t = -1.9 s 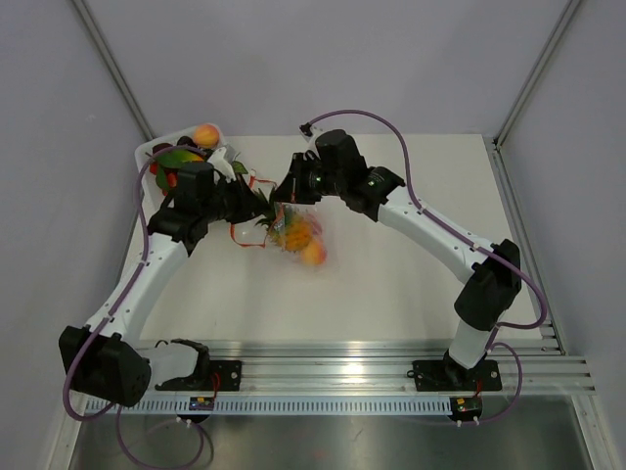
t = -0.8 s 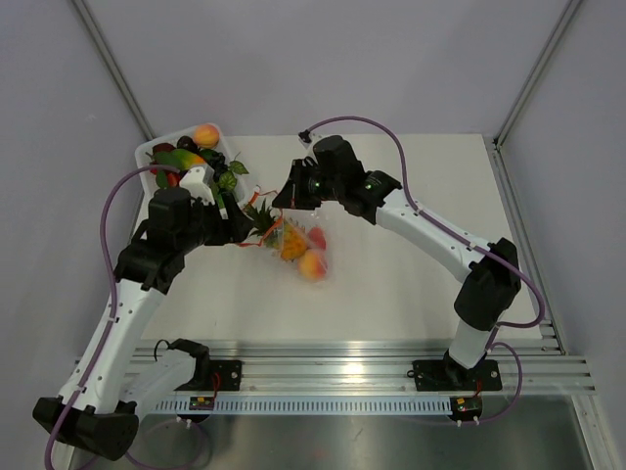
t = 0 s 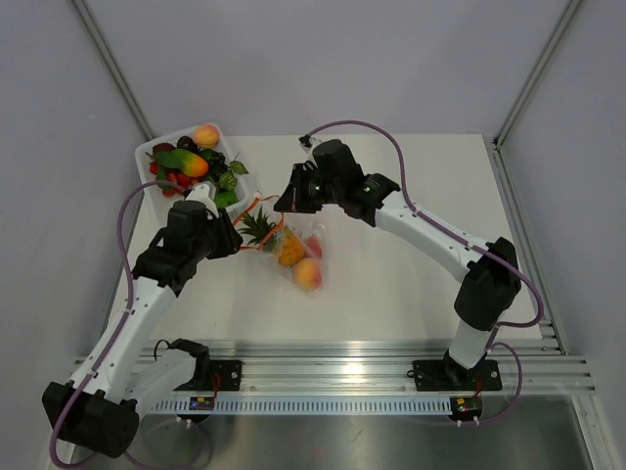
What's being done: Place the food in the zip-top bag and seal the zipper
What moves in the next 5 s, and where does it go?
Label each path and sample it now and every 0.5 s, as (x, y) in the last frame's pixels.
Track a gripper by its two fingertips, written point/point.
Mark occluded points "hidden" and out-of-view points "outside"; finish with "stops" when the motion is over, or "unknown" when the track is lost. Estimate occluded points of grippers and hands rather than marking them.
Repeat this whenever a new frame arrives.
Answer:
clear zip-top bag with orange zipper: (289, 245) (291, 246) (292, 245) (287, 237) (310, 244) (279, 224) (296, 242) (289, 240) (299, 237) (302, 244) (305, 251)
toy pineapple: (279, 241) (282, 243) (285, 242) (284, 235) (308, 241) (283, 211) (296, 229) (287, 226) (295, 224) (298, 234) (301, 244)
orange-pink peach: (307, 273) (309, 275) (315, 274) (300, 272) (334, 277) (277, 259) (295, 281) (290, 275) (303, 272) (310, 275) (316, 279)
small red fruit: (312, 248) (314, 250) (321, 247) (309, 249) (343, 252) hidden (325, 273) (300, 258) (314, 250) (323, 257) (332, 263)
robot's left gripper: (230, 240)/(241, 238) (221, 239)/(241, 233) (235, 247)/(243, 244) (249, 239)/(249, 239) (261, 227)/(261, 227) (264, 208)/(264, 208) (269, 220)/(269, 220) (275, 224)/(275, 224) (286, 222)/(286, 222) (281, 219)/(296, 218) (264, 210)/(292, 213)
robot's right gripper: (276, 208)/(276, 208) (278, 210)/(278, 210) (279, 210)/(279, 210) (280, 209)/(280, 209) (293, 200)/(293, 200) (290, 204)/(290, 204) (291, 209)/(291, 209) (295, 214)/(295, 214) (305, 208)/(305, 208) (311, 208)/(311, 208) (302, 219)/(302, 219)

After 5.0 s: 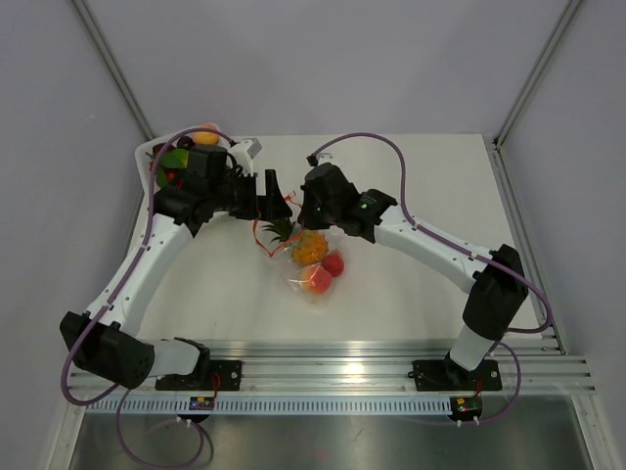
robot's left gripper: (263, 209)/(290, 211) (199, 201)/(226, 186) (200, 201)/(223, 187) (215, 206)/(229, 198) (222, 205)/(231, 201) (222, 204)/(231, 201) (220, 196)/(220, 196) (201, 181)/(201, 181) (211, 195)/(231, 188) (214, 205)/(214, 205) (204, 188)/(204, 188)

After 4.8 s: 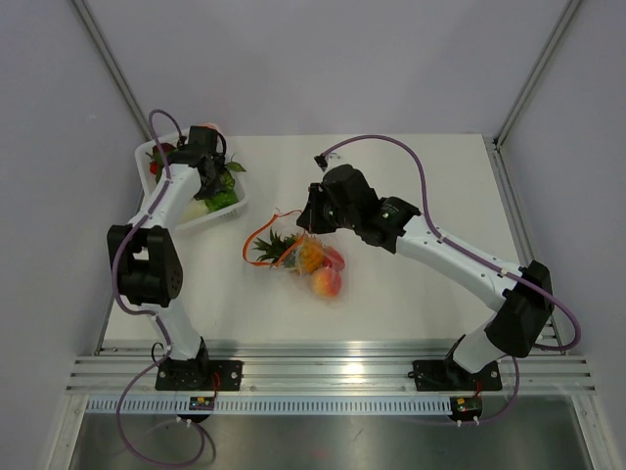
clear zip-top bag with orange zipper: (299, 255) (299, 255) (297, 255) (292, 254) (282, 252) (281, 250) (289, 246) (302, 239) (297, 243) (290, 245) (291, 245)
toy pineapple: (296, 254) (296, 254) (293, 253) (288, 251) (277, 249) (274, 246) (283, 243) (297, 233) (291, 233) (282, 237) (284, 237)
orange-pink peach: (327, 283) (327, 283) (325, 281) (320, 279) (307, 276) (306, 274) (316, 272) (313, 270) (303, 274) (301, 276) (306, 275)
small red fruit: (333, 259) (333, 259) (330, 258) (324, 256) (311, 251) (312, 249) (323, 246) (331, 251) (324, 256) (318, 255) (321, 252)
white radish with green leaves: (201, 208) (204, 195) (225, 195) (245, 198) (260, 207) (261, 210) (267, 214) (273, 209) (274, 202) (270, 204) (269, 207)
robot's left gripper: (209, 197)/(209, 197) (199, 179)/(199, 179) (195, 151)/(195, 151) (241, 180)/(241, 180) (253, 180)/(253, 180) (260, 186)/(260, 186) (265, 195)/(265, 195) (264, 207)/(264, 207) (264, 207)/(264, 207) (252, 202)/(262, 201) (227, 205)/(259, 214)
robot's right gripper: (300, 221)/(300, 221) (300, 222)/(300, 222) (294, 221)/(294, 221) (289, 220)/(289, 220) (280, 215)/(280, 215) (274, 214)/(274, 214) (280, 206)/(280, 206) (290, 199)/(290, 199) (287, 196)/(287, 196) stops

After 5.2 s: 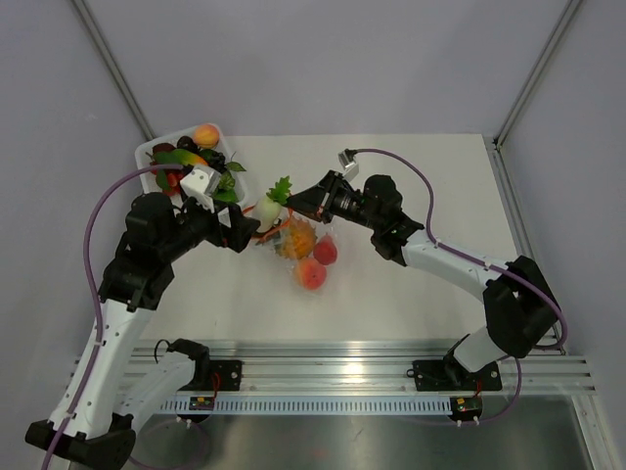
clear zip-top bag with orange zipper: (293, 245) (291, 247) (289, 248) (290, 245) (290, 245) (292, 243) (294, 242) (296, 247) (294, 236) (279, 246) (289, 247)
toy pineapple: (288, 237) (284, 239) (280, 242) (281, 240) (282, 239) (283, 238) (284, 237) (284, 248) (286, 238) (268, 247) (272, 245)
orange-pink peach: (310, 274) (307, 277) (304, 279) (307, 275) (308, 273) (309, 272) (303, 275) (310, 277) (321, 252) (292, 278) (310, 275)
small red fruit: (325, 251) (321, 254) (317, 256) (320, 251) (321, 250) (322, 248) (319, 251) (322, 255) (323, 229) (303, 255) (318, 251)
white radish with green leaves: (269, 208) (269, 208) (269, 208) (266, 205) (259, 202) (258, 206) (256, 209) (282, 223) (299, 232) (284, 245) (295, 244)
robot's left gripper: (228, 204)/(260, 220) (247, 204)/(277, 224) (252, 203)/(280, 221) (254, 203)/(273, 213) (246, 200)/(266, 204) (252, 222)/(267, 217) (253, 213)/(262, 203) (268, 226)/(278, 217) (262, 237)/(284, 228) (220, 236)/(245, 228) (223, 250)/(243, 242)

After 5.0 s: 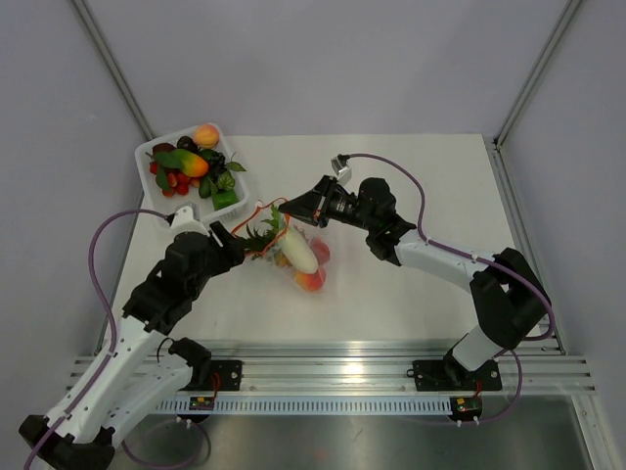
clear zip-top bag with orange zipper: (289, 248) (290, 242) (299, 232) (318, 220) (335, 216) (334, 244) (325, 245) (317, 245) (322, 248) (326, 253) (323, 259)
toy pineapple: (272, 246) (274, 241) (286, 227) (308, 210) (329, 206) (327, 232) (320, 231) (314, 230) (315, 243) (315, 255) (312, 256)
orange-pink peach: (310, 276) (315, 264) (311, 265) (314, 259) (336, 251) (322, 276) (311, 277) (308, 280) (330, 265) (352, 252) (353, 254)
white radish with green leaves: (294, 245) (299, 240) (310, 234) (334, 229) (354, 225) (348, 257) (337, 258) (330, 257) (327, 246) (325, 238) (328, 240)
robot's left gripper: (223, 250)/(242, 242) (239, 253)/(239, 253) (264, 202)/(264, 202) (289, 212)/(289, 212) (301, 206)/(301, 206) (304, 215)/(304, 215) (302, 221)/(302, 221) (302, 221)/(302, 221) (274, 217)/(299, 216) (261, 224)/(287, 222) (253, 238)/(276, 243)
robot's right gripper: (280, 207)/(280, 207) (280, 208)/(280, 208) (289, 172)/(289, 172) (349, 208)/(349, 208) (359, 195)/(361, 195) (351, 200)/(375, 199) (348, 230)/(374, 230) (346, 230)/(346, 230) (320, 209)/(320, 209) (314, 221)/(314, 221) (317, 235)/(318, 235)

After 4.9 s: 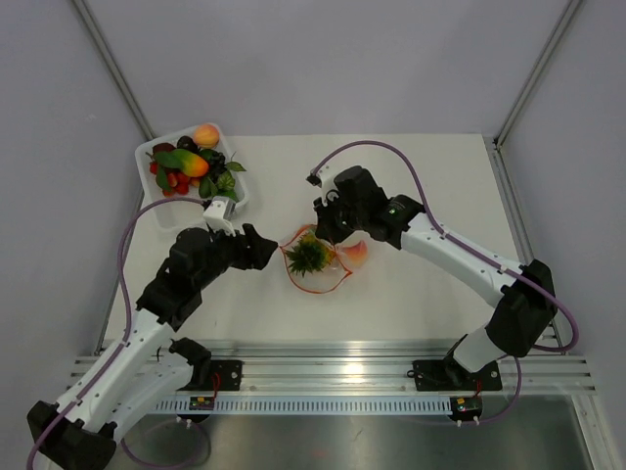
clear zip-top bag with orange zipper: (325, 257) (318, 271) (322, 277) (326, 279) (327, 279) (330, 282) (333, 285) stops
toy pineapple: (313, 254) (309, 266) (311, 269) (310, 270) (312, 271) (316, 271) (320, 274) (324, 278) stops
orange-pink peach: (353, 253) (352, 257) (351, 260) (352, 265) (355, 265) (354, 265) (351, 272) (348, 280) (346, 282) stops
small red fruit: hidden hidden (335, 244) (337, 244) (338, 244) (333, 248) (327, 258) (324, 267) stops
white radish with green leaves: (328, 240) hidden (331, 301) hidden hidden (341, 304) (350, 306) (362, 307) (359, 309) (357, 311) (353, 311)
robot's left gripper: (254, 239)/(276, 243) (244, 235)/(266, 234) (204, 235)/(231, 222) (200, 244)/(225, 228) (207, 249)/(231, 234) (215, 253)/(238, 240) (242, 230)/(261, 233) (263, 252)/(278, 282) (287, 275)/(294, 305) (297, 269)/(304, 291) (306, 272)/(309, 280)
robot's right gripper: (318, 234)/(318, 234) (310, 256)/(324, 243) (293, 279)/(308, 258) (276, 300)/(290, 278) (287, 315)/(297, 297) (306, 300)/(306, 300) (322, 264)/(322, 264) (328, 254)/(328, 254) (326, 255)/(326, 255) (323, 256)/(323, 256) (320, 255)/(320, 255)

